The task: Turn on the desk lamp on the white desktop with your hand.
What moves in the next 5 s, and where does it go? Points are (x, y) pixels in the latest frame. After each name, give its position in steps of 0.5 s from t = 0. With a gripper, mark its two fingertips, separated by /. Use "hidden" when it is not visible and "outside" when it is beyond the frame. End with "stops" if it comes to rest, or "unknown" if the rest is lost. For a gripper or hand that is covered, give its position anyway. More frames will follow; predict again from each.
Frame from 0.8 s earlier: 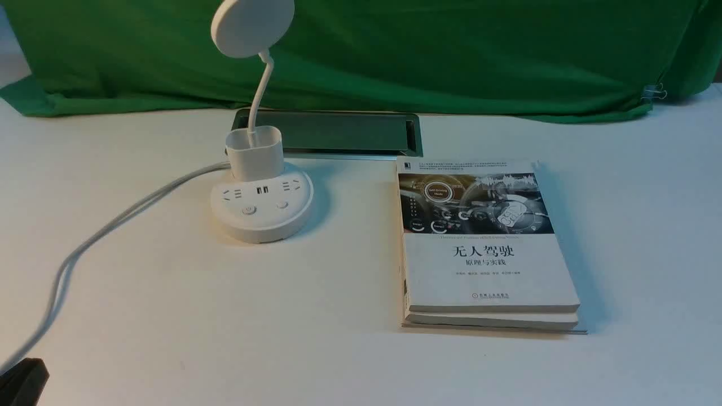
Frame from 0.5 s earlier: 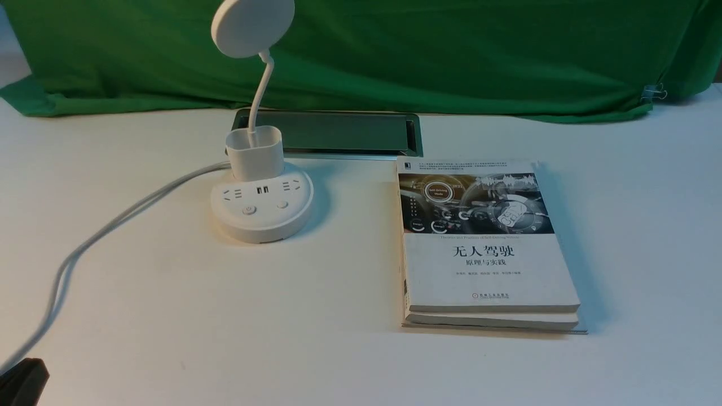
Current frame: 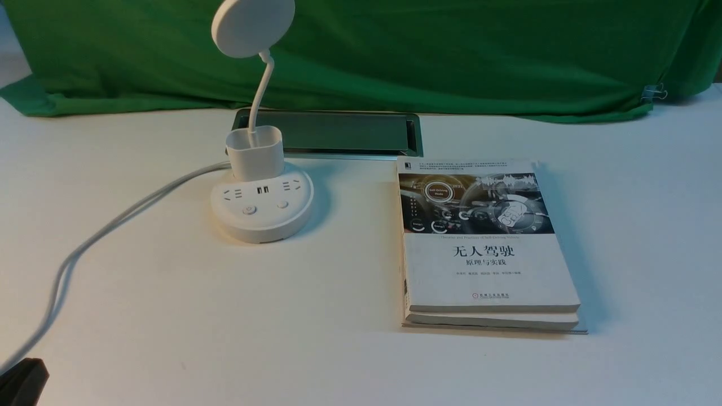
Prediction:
robot's left gripper: (27, 368)/(27, 368) outside outside (94, 231)/(94, 231) (264, 233)/(264, 233) (288, 200)/(288, 200) (285, 192)/(285, 192) (286, 185)/(286, 185) (284, 194)/(284, 194) (286, 204)/(286, 204) (277, 175)/(277, 175)

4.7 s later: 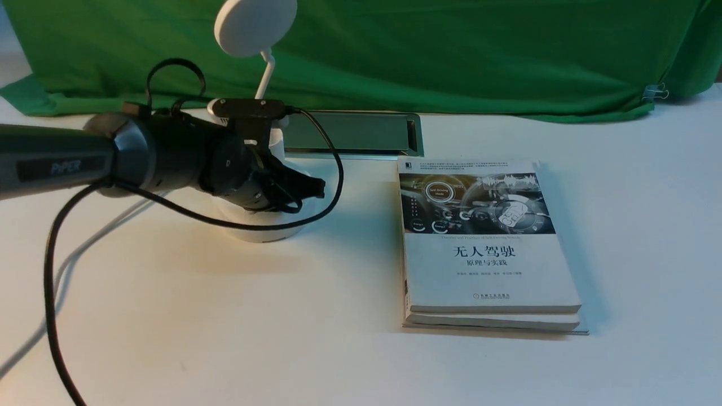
robot's left gripper: (286, 199)/(286, 199) (288, 210)/(288, 210) (75, 137)/(75, 137) (123, 303)/(123, 303) outside (23, 360)/(23, 360) (31, 367)/(31, 367) stops

